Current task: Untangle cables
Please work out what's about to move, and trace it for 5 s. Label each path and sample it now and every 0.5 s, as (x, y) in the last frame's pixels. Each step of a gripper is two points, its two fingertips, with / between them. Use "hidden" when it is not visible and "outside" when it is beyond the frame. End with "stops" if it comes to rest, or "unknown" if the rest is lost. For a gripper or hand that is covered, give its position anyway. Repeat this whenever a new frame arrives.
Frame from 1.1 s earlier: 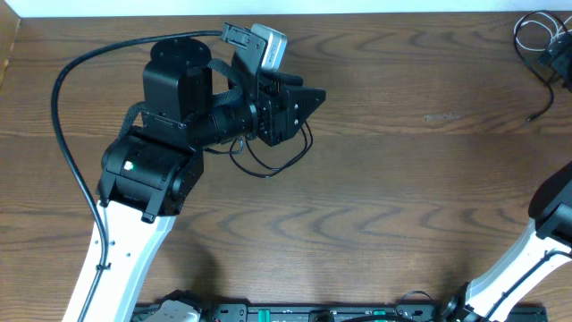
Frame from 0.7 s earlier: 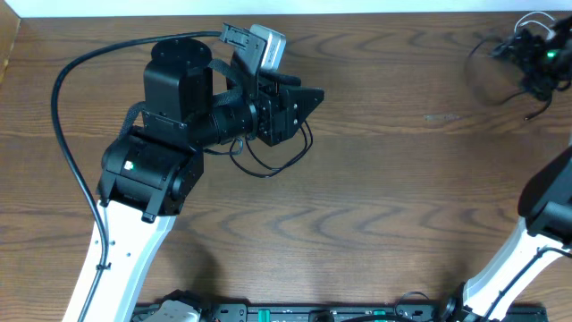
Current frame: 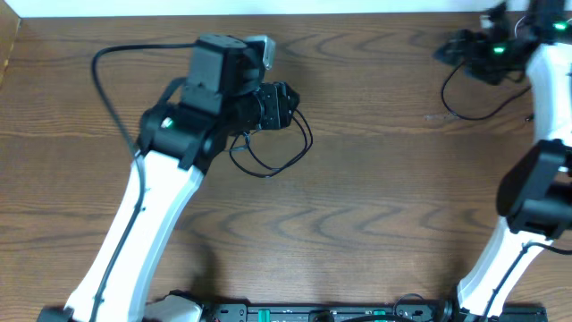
coiled black cable: (272, 141) (272, 141) (272, 141) (272, 141) (282, 152) (311, 150) (340, 138) (497, 72) (545, 156) stops
robot's left gripper: (272, 100)/(294, 99) (200, 100)/(221, 90) (189, 104)/(209, 92) (189, 108)/(209, 97) (187, 110)/(211, 96) (187, 110)/(211, 96) (187, 111)/(212, 98) (187, 112)/(212, 98) (187, 113)/(212, 99) (180, 118)/(219, 94) (180, 118)/(219, 93)
robot's right gripper: (429, 55)/(457, 69) (323, 98)/(353, 97) (290, 138)/(304, 141) (286, 153)/(307, 159) (313, 160)/(319, 161) (342, 136)/(342, 136) (352, 100)/(352, 100) outside outside (470, 27)/(496, 28) (392, 112)/(435, 103)

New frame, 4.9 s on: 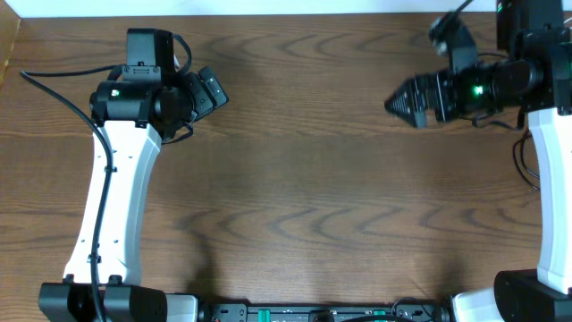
robot's left gripper: (180, 118)/(219, 93) (180, 118)/(219, 93) (180, 119)/(219, 93) (180, 119)/(219, 93) (180, 119)/(219, 93) (175, 119)/(215, 93) (140, 141)/(189, 124) (141, 165)/(191, 157) (146, 182)/(194, 173) (152, 187)/(199, 180) (153, 186)/(200, 180)
robot's right gripper: (389, 109)/(430, 99) (407, 72)/(459, 57) (423, 147)/(480, 130) (413, 183)/(465, 169) stops

